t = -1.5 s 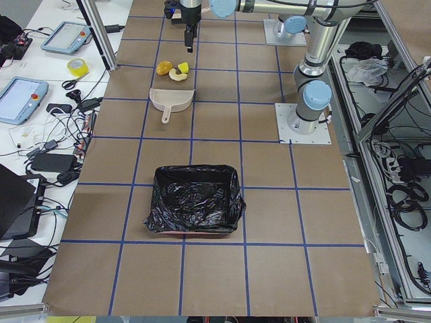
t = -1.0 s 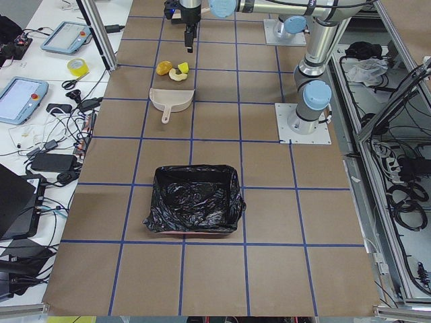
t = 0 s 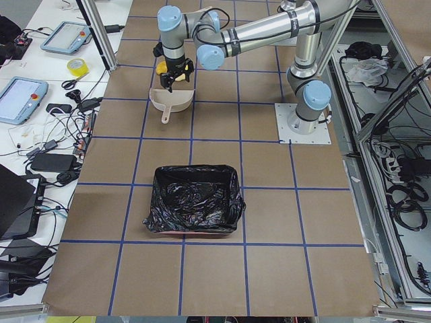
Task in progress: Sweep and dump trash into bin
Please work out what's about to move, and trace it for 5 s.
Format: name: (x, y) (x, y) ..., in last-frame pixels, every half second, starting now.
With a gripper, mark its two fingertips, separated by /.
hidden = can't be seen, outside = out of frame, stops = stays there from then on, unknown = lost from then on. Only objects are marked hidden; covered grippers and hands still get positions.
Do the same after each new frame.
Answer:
beige hand brush with black bristles: (187, 15) (187, 15) (187, 15) (187, 15) (187, 15) (187, 15) (187, 16) (186, 17) (183, 21) (183, 30) (185, 36)
robot's left gripper: (172, 91)/(187, 81) (156, 104)/(174, 100) (154, 112)/(173, 109) (155, 118)/(173, 116) (156, 118)/(173, 117) (161, 118)/(171, 117) stops
robot's right gripper: outside outside (203, 5)/outside (205, 12)/(201, 5) (207, 15)/(203, 9) (207, 17)/(204, 12) (206, 16)/(205, 14) (205, 15)/(204, 13) (203, 21)/(203, 19) (203, 32)/(203, 29) (205, 39)/(205, 36)

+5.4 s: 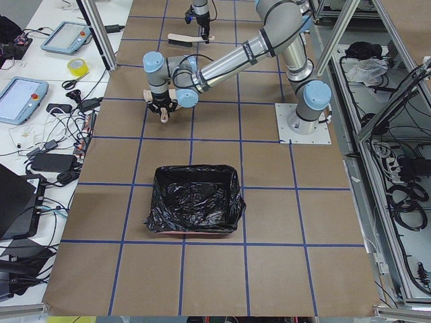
beige hand brush with black bristles: (187, 40) (187, 46) (187, 52) (186, 57) (185, 62) hidden hidden hidden hidden hidden hidden
robot's right gripper: (207, 45)/(208, 42) (206, 52)/(206, 50) (206, 58)/(207, 56) (207, 63)/(208, 60) (204, 68)/(205, 65) (201, 76)/(202, 73) (204, 87)/(205, 84) (207, 97)/(208, 94) (208, 91)/(209, 88) (204, 74)/(205, 71) (194, 63)/(194, 59)

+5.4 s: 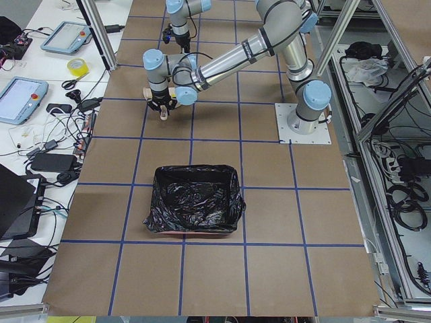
beige dustpan: (165, 100) (165, 100) (165, 100) (165, 99) (165, 99) (166, 99) (164, 100) (162, 100) (164, 111) (171, 131) (188, 161)
beige hand brush with black bristles: (168, 61) (165, 64) (161, 67) hidden hidden hidden hidden (176, 12) (177, 11) (180, 9) (182, 11)
yellow sponge piece: (173, 94) (173, 94) (173, 94) (173, 94) (173, 94) (174, 94) (174, 96) (173, 97) (177, 109) (185, 130) (202, 160)
robot's left gripper: (162, 115)/(168, 114) (162, 115)/(168, 114) (162, 115)/(169, 114) (162, 115)/(169, 114) (162, 114)/(169, 114) (162, 114)/(169, 114) (161, 112)/(168, 111) (160, 114)/(166, 113) (162, 130)/(169, 129) (170, 157)/(178, 156) (186, 191)/(195, 190)
robot's right gripper: (188, 64)/(188, 61) (183, 68)/(183, 65) (182, 72)/(182, 68) (187, 79)/(187, 76) (192, 84)/(192, 81) (193, 71)/(194, 68) (193, 49)/(194, 45) (196, 25)/(196, 23) (197, 10)/(197, 8) (199, 11)/(199, 9) (201, 15)/(201, 13)

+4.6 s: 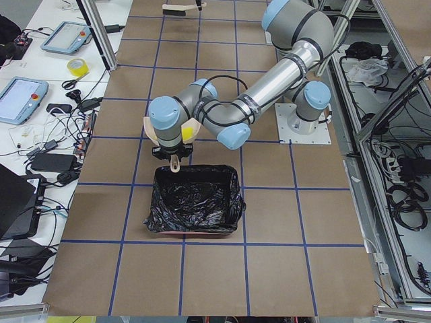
beige dustpan: (172, 135) (191, 167) (202, 192) (201, 204) (199, 210) (198, 213) (197, 210) (195, 202) (184, 171) (173, 140) (162, 109)
yellow sponge piece: (187, 133) (205, 165) (216, 190) (214, 201) (209, 202) (201, 198) (195, 205) (190, 216) stops
robot's left gripper: (172, 162)/(180, 161) (189, 196)/(198, 195) (195, 227)/(205, 228) (188, 234)/(198, 234) (184, 233)/(194, 234) (179, 232)/(189, 233) (178, 230)/(188, 231) (175, 220)/(185, 222) (167, 195)/(177, 196) (149, 152)/(158, 153) (149, 127)/(157, 127)
robot's right gripper: (200, 12)/(200, 10) (201, 15)/(201, 13) (202, 16)/(202, 14) (202, 17)/(202, 15) (202, 17)/(202, 15) (199, 12)/(200, 5) outside outside outside outside outside

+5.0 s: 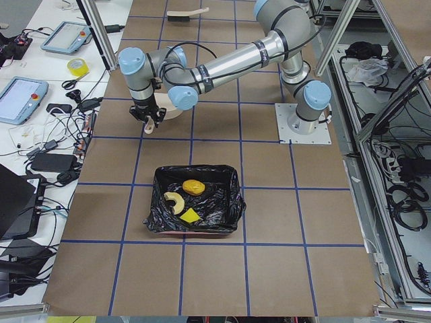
robot's left gripper: (149, 127)/(157, 127) (153, 117)/(160, 117) (156, 118)/(162, 118) (159, 117)/(165, 117) (159, 118)/(167, 117) (156, 109)/(168, 108) (157, 93)/(169, 90) (159, 86)/(170, 81) (160, 82)/(170, 75) (166, 76)/(175, 67) (178, 65)/(186, 54)

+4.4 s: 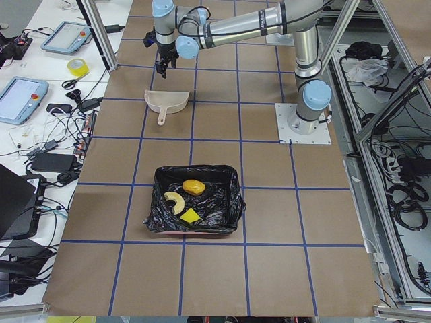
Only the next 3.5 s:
robot's left gripper: (165, 77)/(173, 68) (176, 67)/(184, 56) (188, 58)/(194, 46) (192, 57)/(196, 44) (193, 56)/(198, 42) (197, 54)/(200, 41) (201, 57)/(205, 44) (201, 56)/(205, 43)

